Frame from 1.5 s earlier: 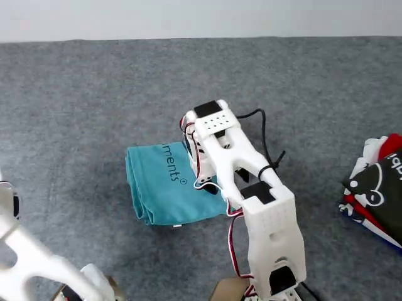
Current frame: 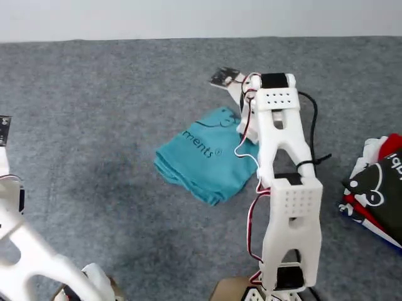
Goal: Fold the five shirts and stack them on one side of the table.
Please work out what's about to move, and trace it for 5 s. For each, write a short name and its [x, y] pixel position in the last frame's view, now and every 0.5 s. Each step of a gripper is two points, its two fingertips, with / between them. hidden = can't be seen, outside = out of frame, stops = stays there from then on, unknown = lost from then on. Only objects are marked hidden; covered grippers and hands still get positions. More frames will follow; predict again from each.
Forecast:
folded teal shirt: [208, 156] [207, 153] [206, 151] [205, 148] [205, 148] [205, 148] [205, 148] [204, 148] [209, 151] [246, 144] [271, 139]
left gripper: [8, 198]/[16, 198] [9, 199]/[18, 199] [10, 200]/[20, 200] [11, 201]/[21, 201] [12, 202]/[22, 202] [12, 202]/[23, 202] stops
right gripper: [246, 139]/[252, 135] [246, 134]/[257, 131] [246, 128]/[262, 126] [246, 123]/[266, 121] [233, 132]/[256, 131] [221, 142]/[246, 140] [214, 148]/[236, 149] [216, 150]/[228, 150] [226, 154]/[233, 153] [262, 138]/[269, 137] [283, 132]/[291, 131]

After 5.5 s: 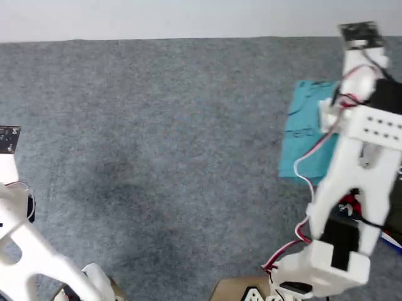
folded teal shirt: [323, 133] [361, 139] [380, 170] [395, 187] [394, 189] [394, 189] [394, 189] [394, 189] [394, 191] stops
left gripper: [14, 203]/[25, 203] [24, 197]/[34, 198] stops
right gripper: [335, 133]/[343, 133] [373, 145]/[381, 147] outside outside outside outside outside outside outside [396, 173]/[401, 181] [369, 176]/[383, 182]

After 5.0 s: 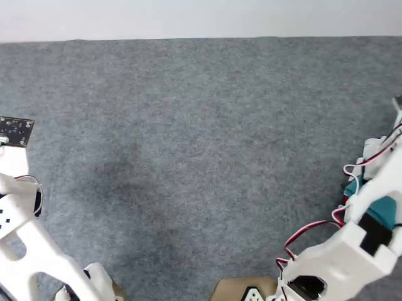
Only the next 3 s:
left gripper: [23, 196]/[33, 196] [41, 193]/[52, 194] [73, 193]/[83, 194] [87, 199]/[96, 200] [103, 202]/[112, 203] [109, 202]/[118, 203] [109, 205]/[118, 206]
right gripper: [369, 176]/[383, 182] [358, 169]/[371, 175] [332, 179]/[346, 184] [308, 197]/[321, 201] [284, 206]/[295, 209] [271, 216]/[283, 218] [269, 220]/[281, 221]

